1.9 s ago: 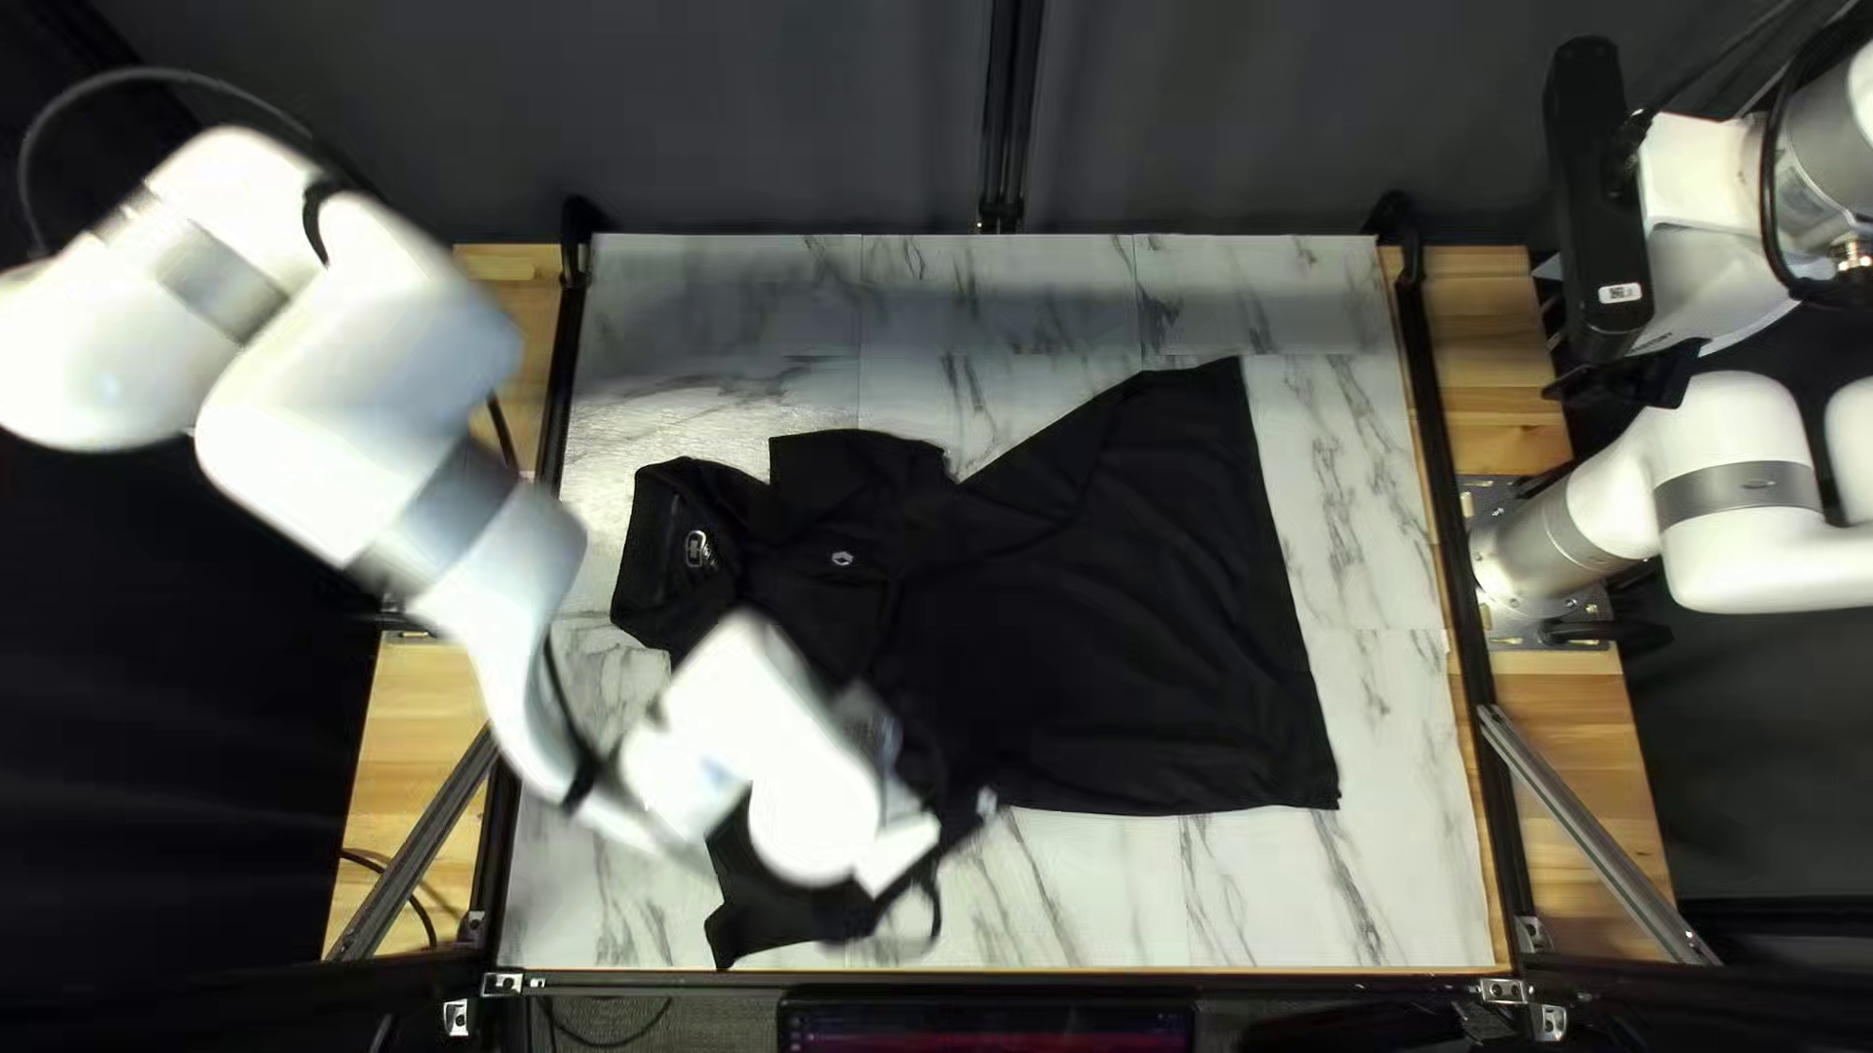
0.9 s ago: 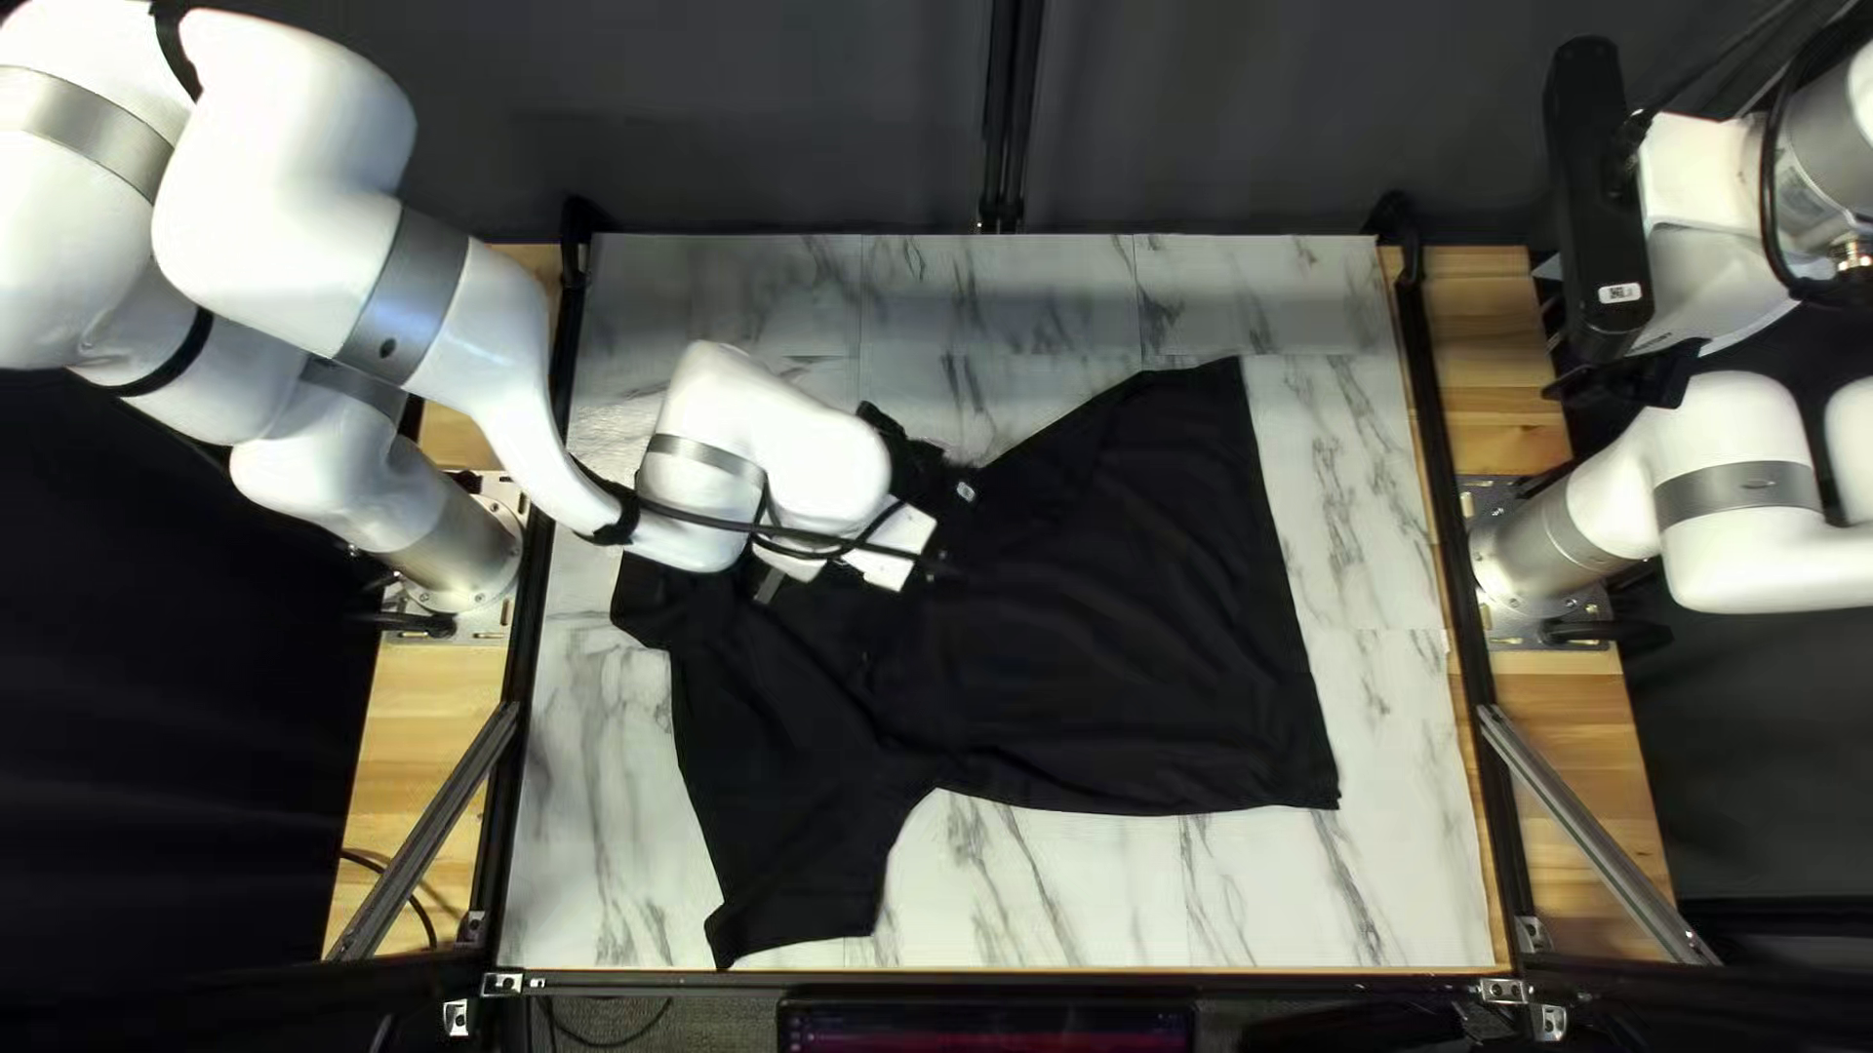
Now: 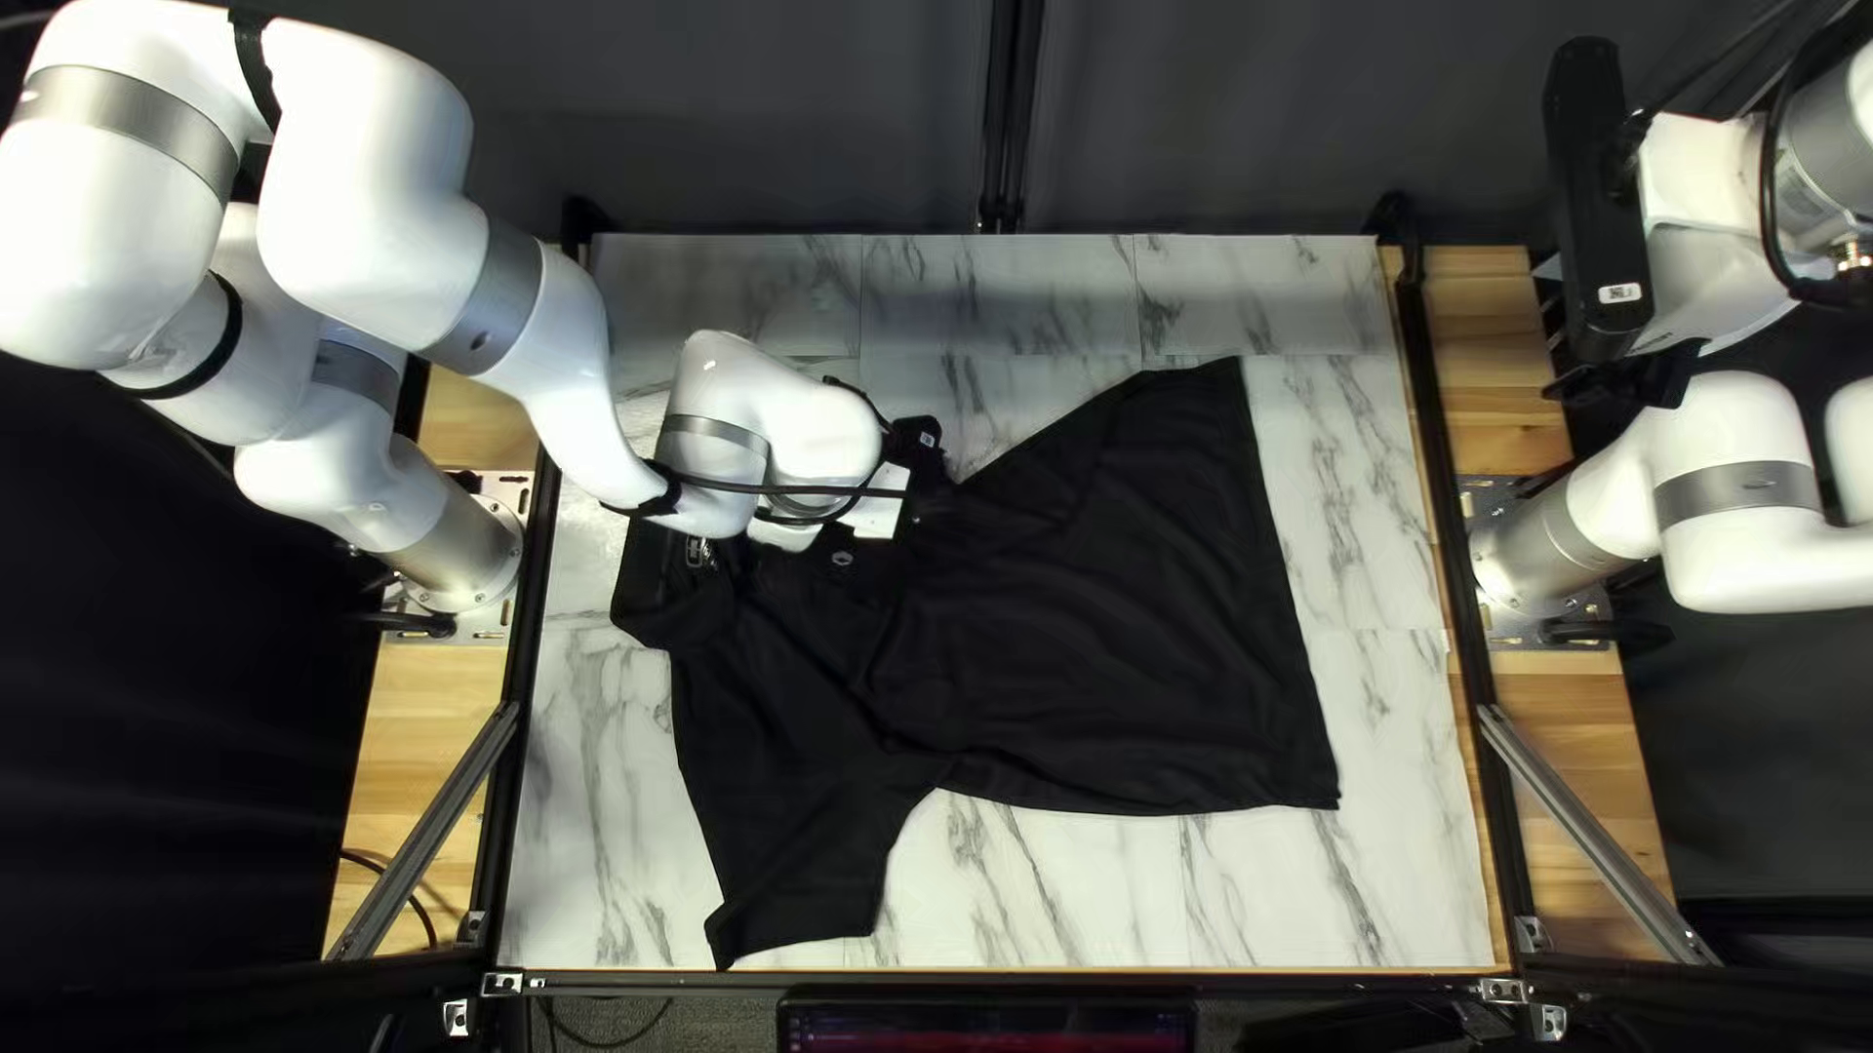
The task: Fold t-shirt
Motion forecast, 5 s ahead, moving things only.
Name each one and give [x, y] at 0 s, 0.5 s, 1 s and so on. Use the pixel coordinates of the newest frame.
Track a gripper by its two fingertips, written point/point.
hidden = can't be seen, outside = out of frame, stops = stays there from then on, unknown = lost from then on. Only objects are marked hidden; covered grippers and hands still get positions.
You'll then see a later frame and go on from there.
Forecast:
black polo t-shirt: [978, 641] [974, 635] [968, 624] [960, 606] stops
left gripper: [811, 509]/[808, 524] [803, 454]/[800, 469] [799, 394]/[796, 409] [792, 341]/[789, 356] [790, 321]/[774, 377] [783, 497]/[767, 572] [781, 611]/[771, 687] [795, 728]/[792, 806] [804, 796]/[809, 875] [815, 802]/[829, 879] [826, 807]/[851, 880]

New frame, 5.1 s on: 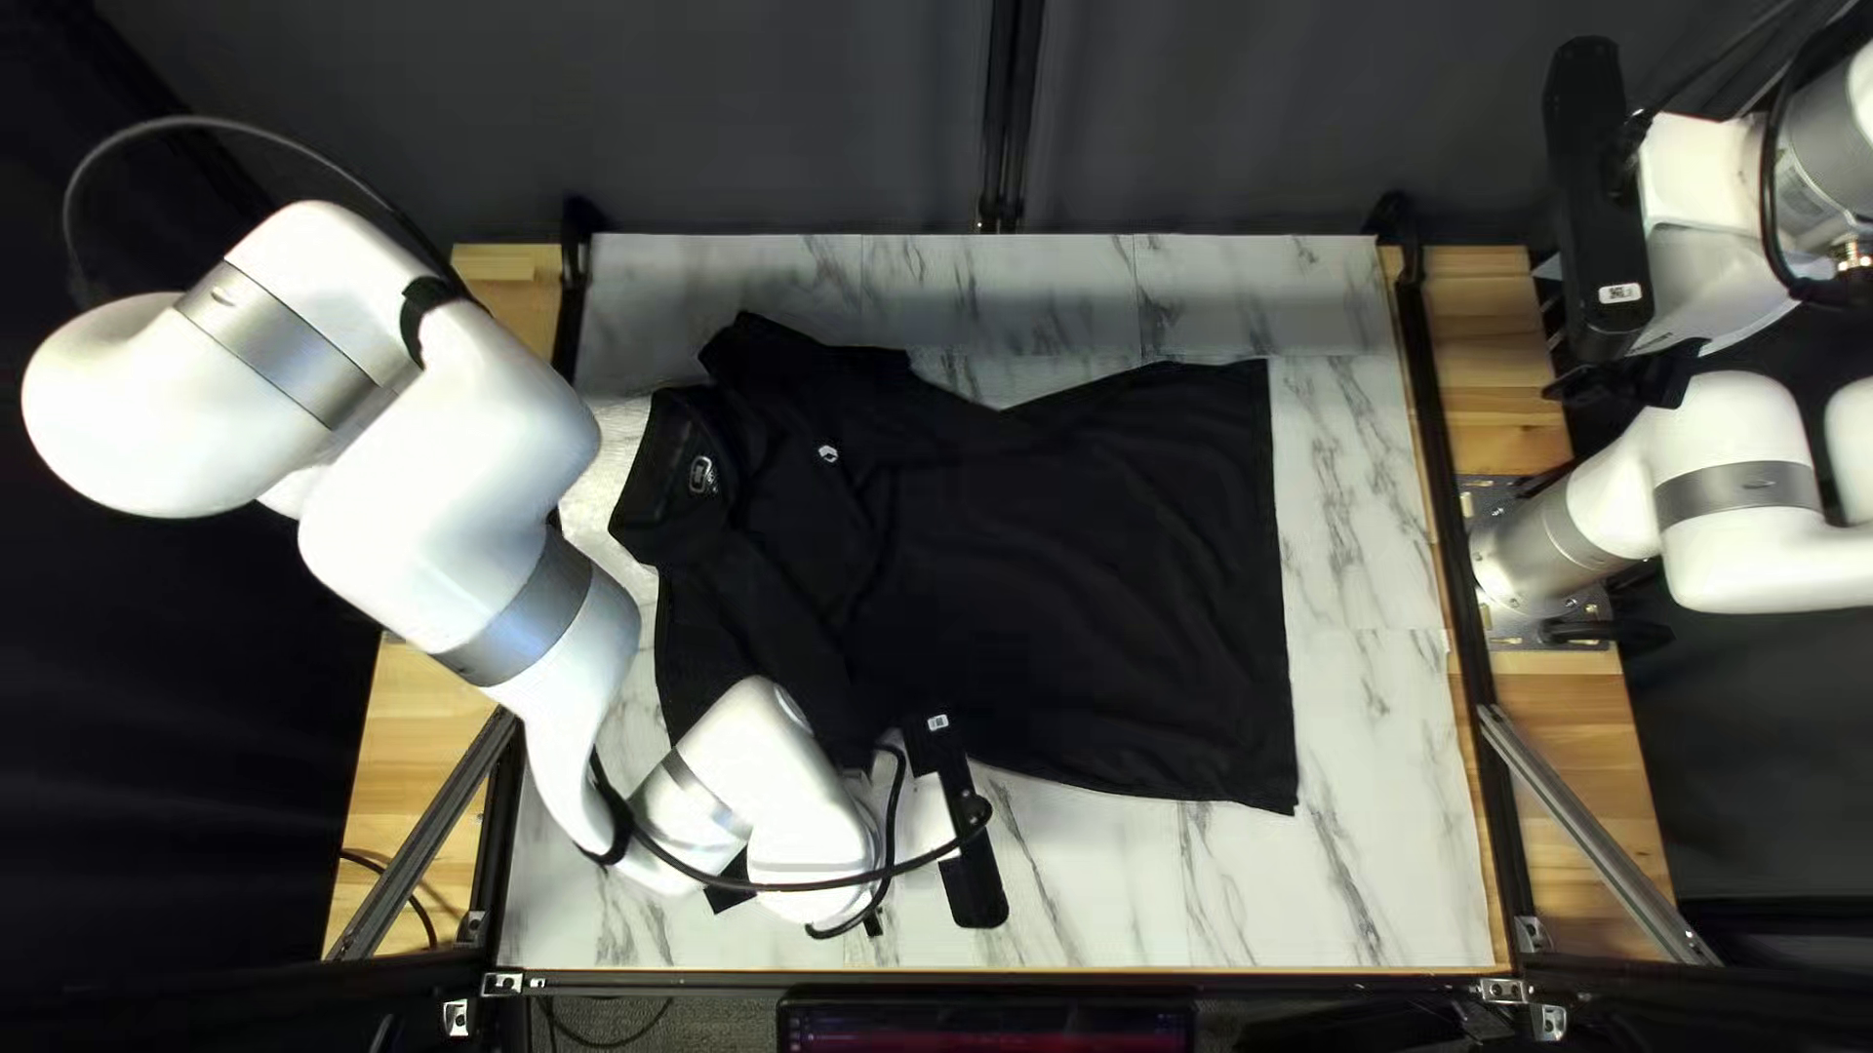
left gripper: [828, 807]/[854, 880] [812, 841]/[826, 880] [796, 864]/[801, 879] [781, 858]/[785, 873] [766, 852]/[769, 867] [771, 865]/[774, 880] [777, 844]/[780, 859] [792, 815]/[792, 830] [805, 798]/[802, 812] [799, 845]/[796, 859] [790, 879]/[787, 894]

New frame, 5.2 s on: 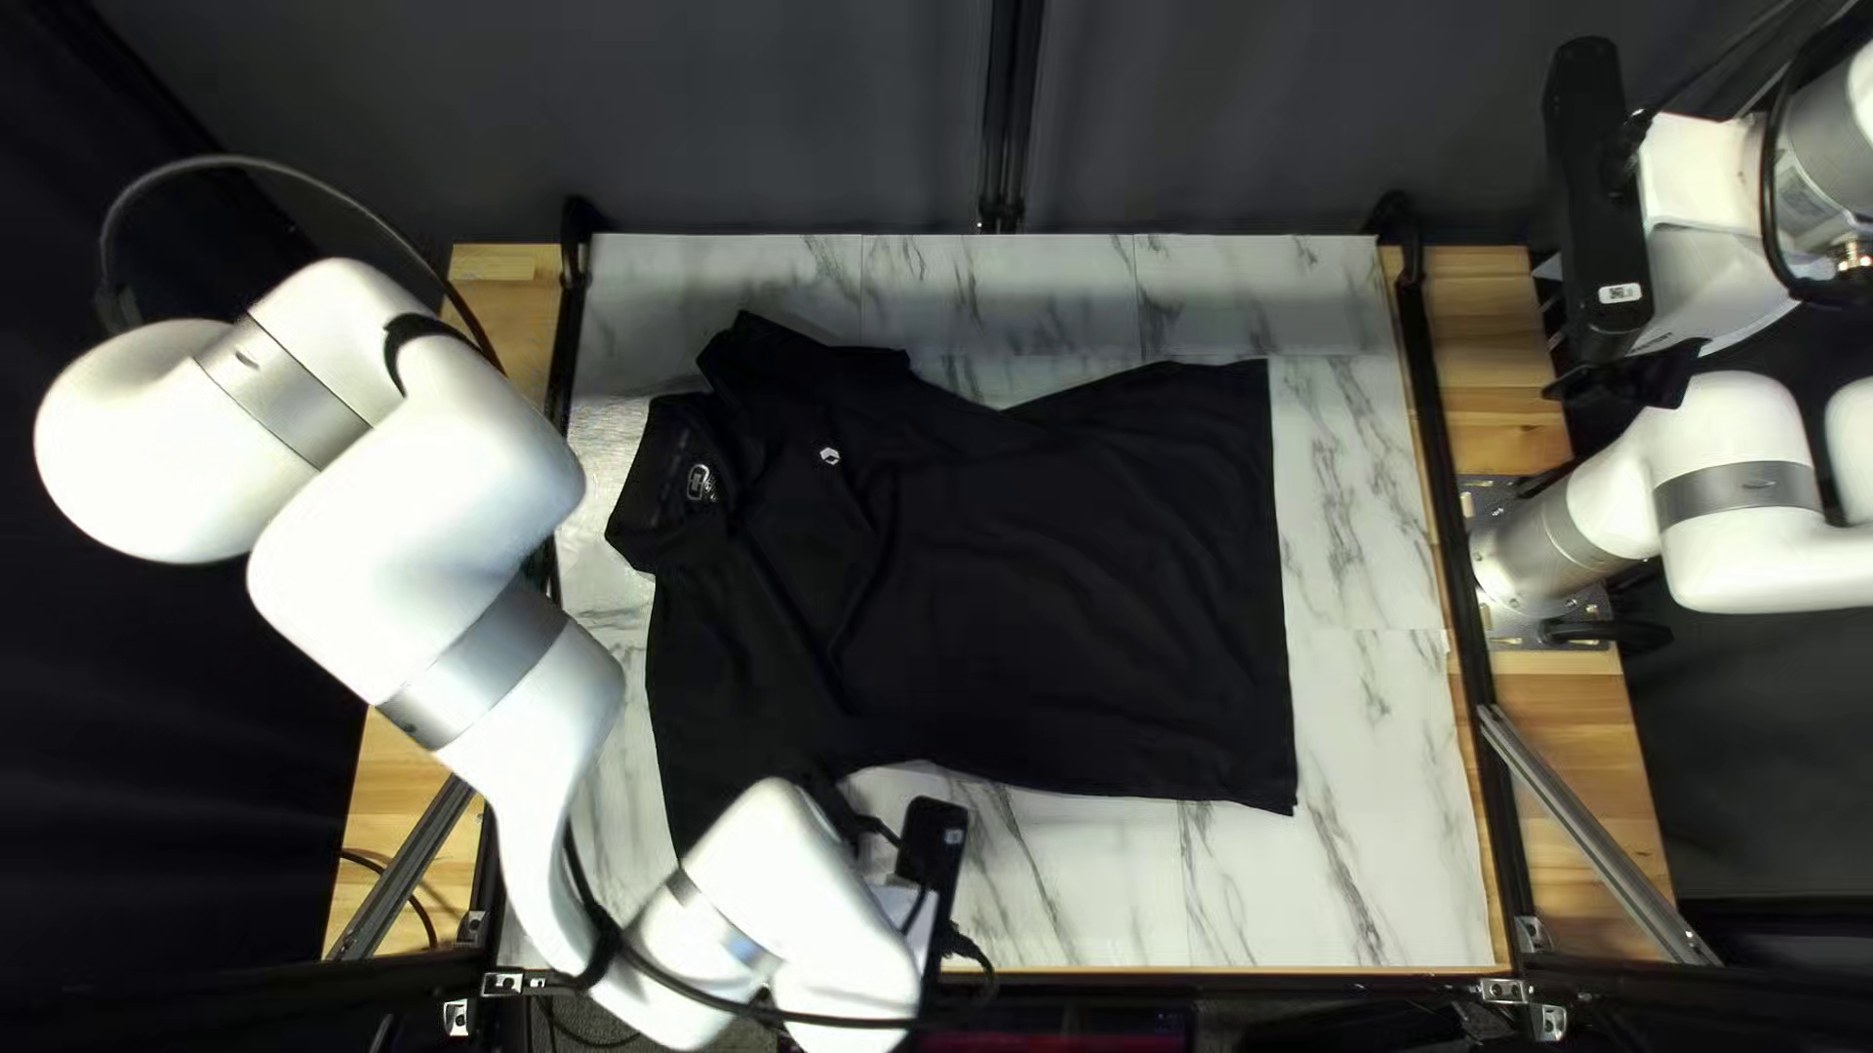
left gripper: [787, 886]/[784, 901] [729, 877]/[726, 891] [714, 875]/[712, 889] [714, 875]/[711, 889] [690, 894]/[684, 909] [685, 900]/[679, 915] [685, 902]/[679, 917] [697, 903]/[692, 917] [740, 900]/[736, 914] stops

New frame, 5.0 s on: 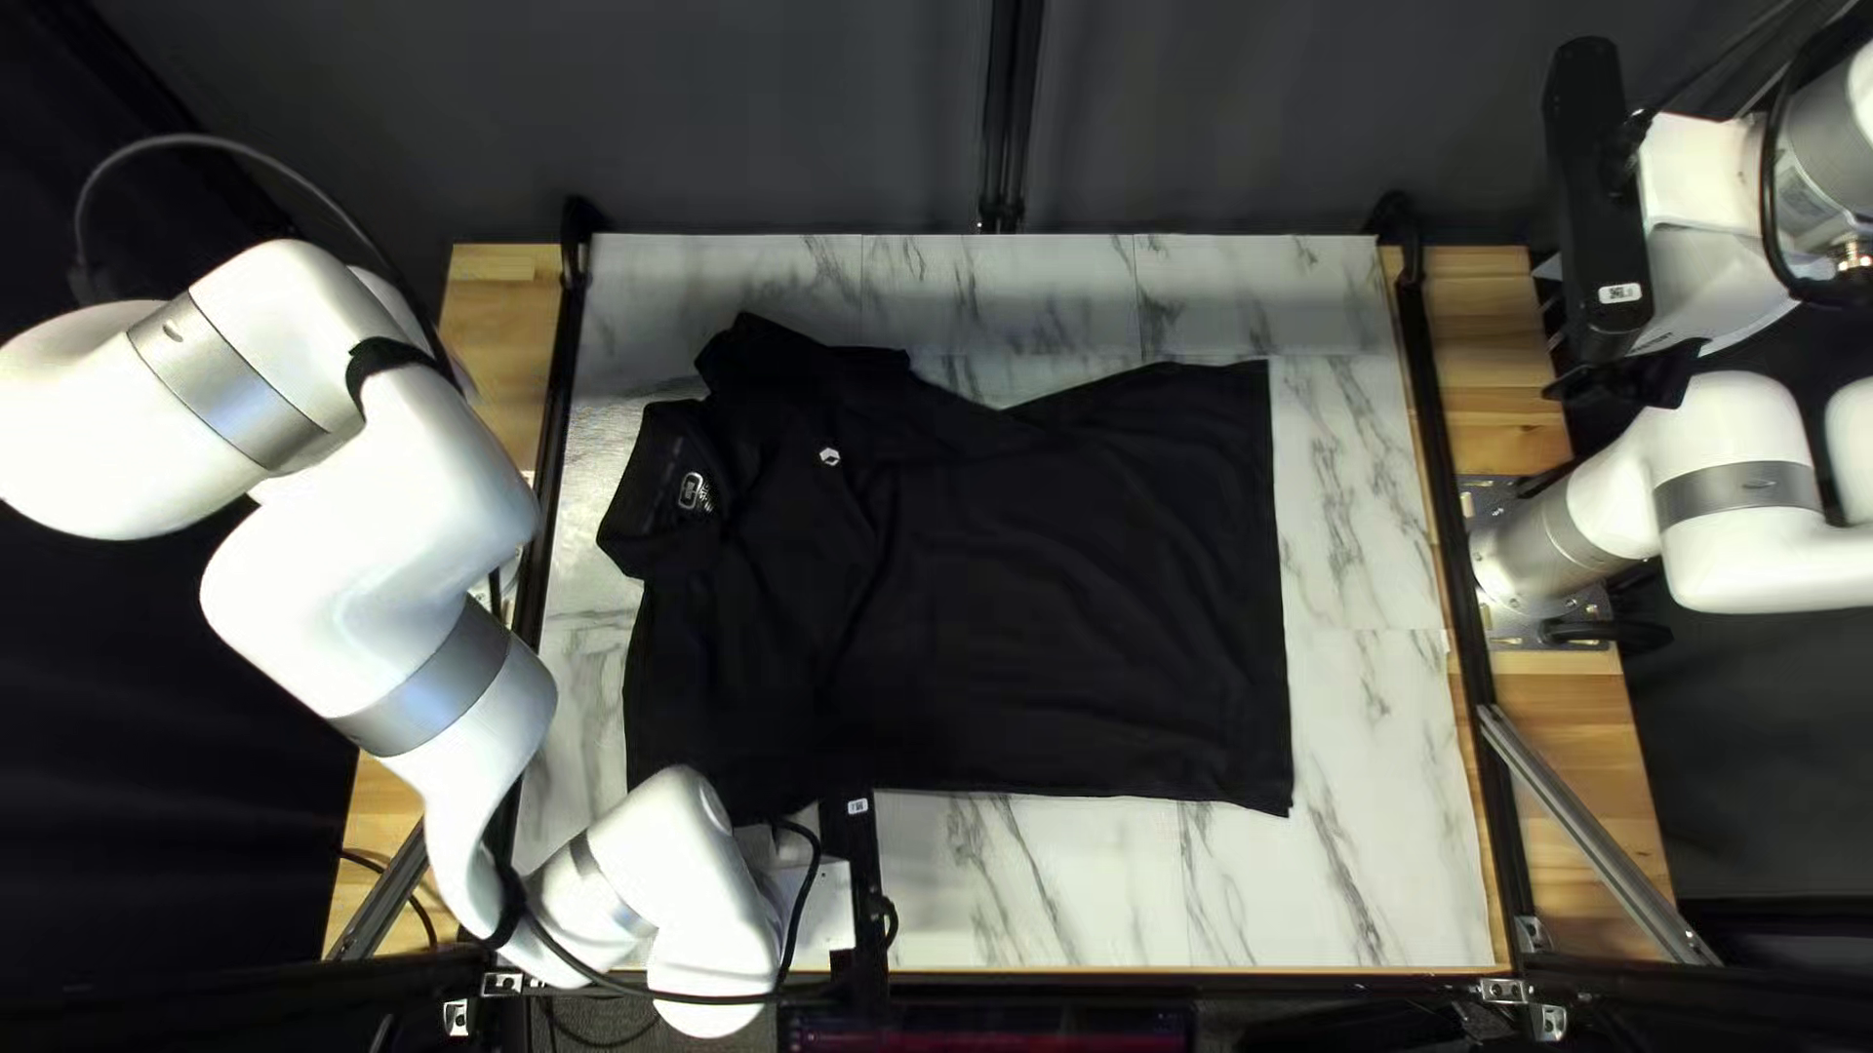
left gripper: [743, 895]/[743, 910] [760, 846]/[760, 860] [811, 709]/[809, 724] [778, 745]/[775, 760] [763, 780]/[761, 795] [786, 778]/[785, 793] [777, 769]/[777, 784] [754, 704]/[754, 718] [743, 691]/[743, 706] [781, 694]/[780, 709] [791, 663]/[788, 677]

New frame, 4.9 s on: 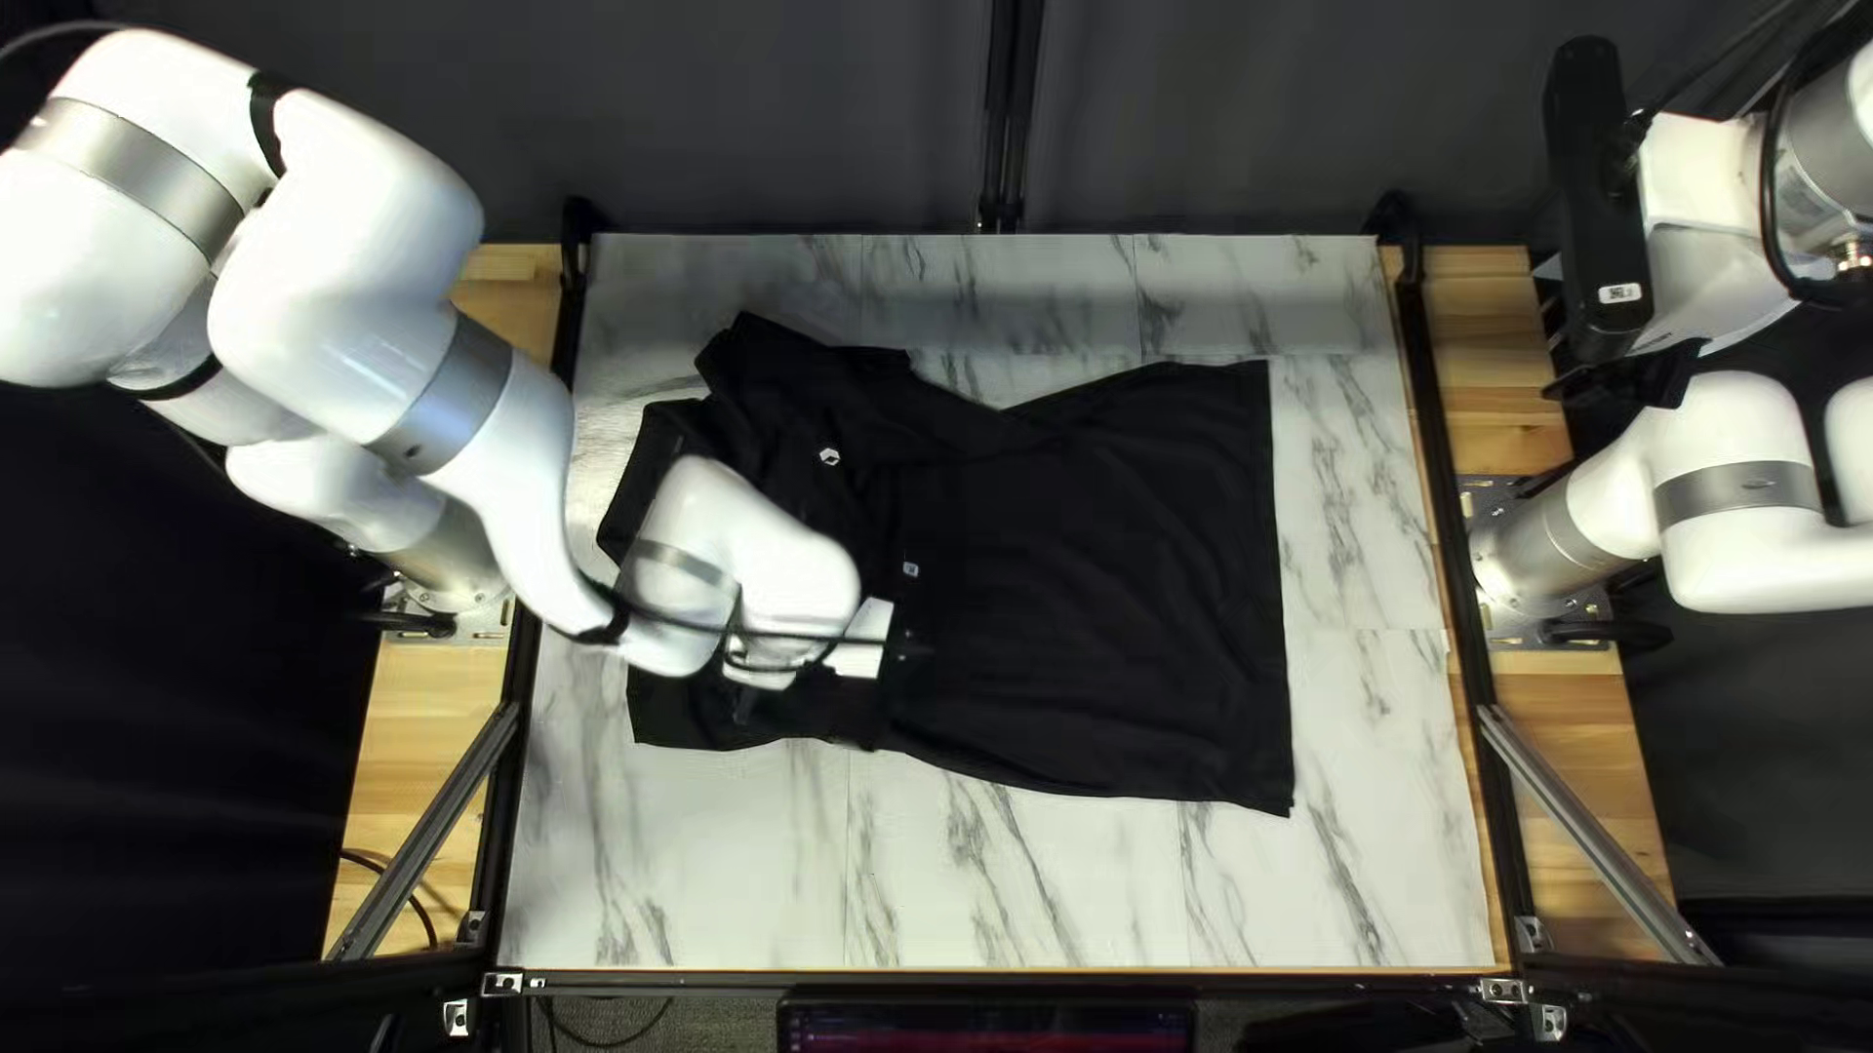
left gripper: [790, 661]/[787, 676] [793, 671]/[790, 685] [791, 696]/[788, 711] [779, 746]/[776, 761] [780, 721]/[777, 736] [794, 670]/[791, 685] [784, 670]/[781, 684] [810, 664]/[807, 679] [831, 661]/[831, 676] [836, 659]/[838, 673] [814, 690]/[814, 705]

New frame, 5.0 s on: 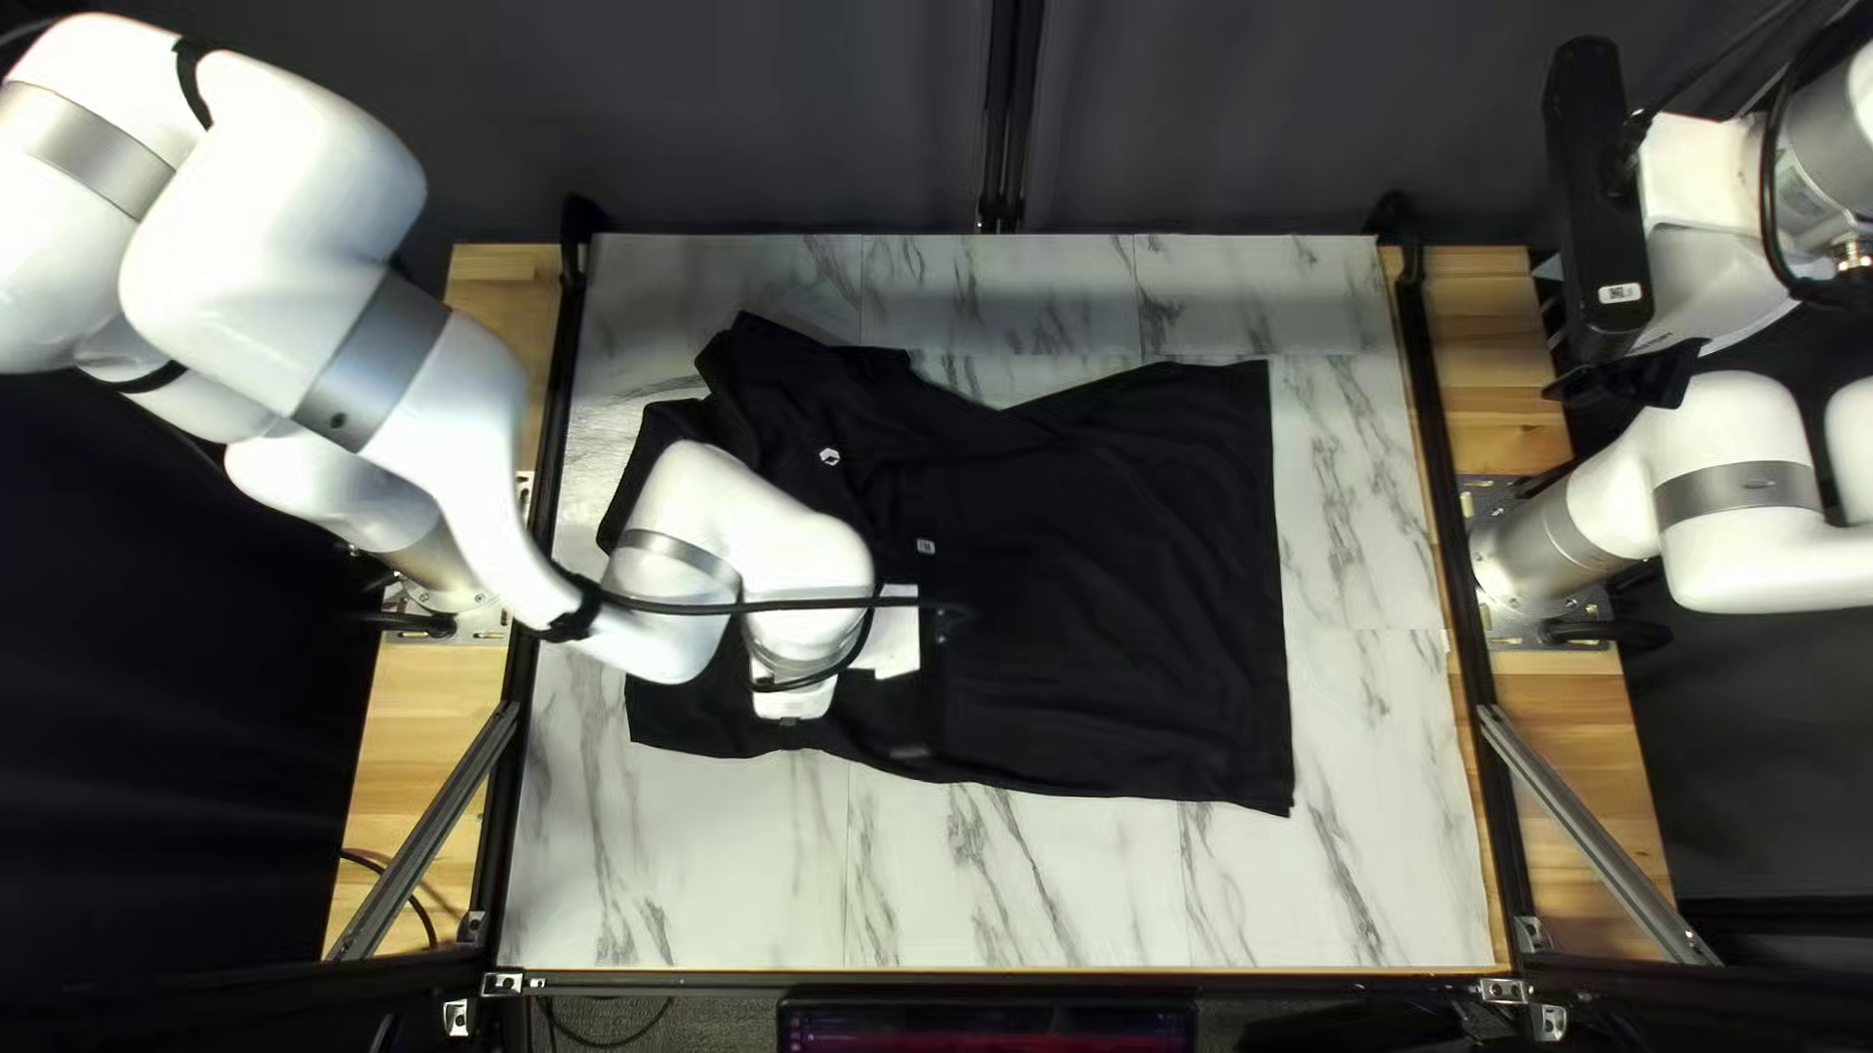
left gripper: [814, 690]/[814, 705] [780, 716]/[774, 730] [814, 682]/[808, 696] [797, 702]/[771, 776] [738, 636]/[727, 715] [729, 624]/[720, 703] [729, 623]/[720, 702] [739, 624]/[728, 703] [767, 623]/[746, 699] [798, 615]/[760, 685] [799, 617]/[747, 676]

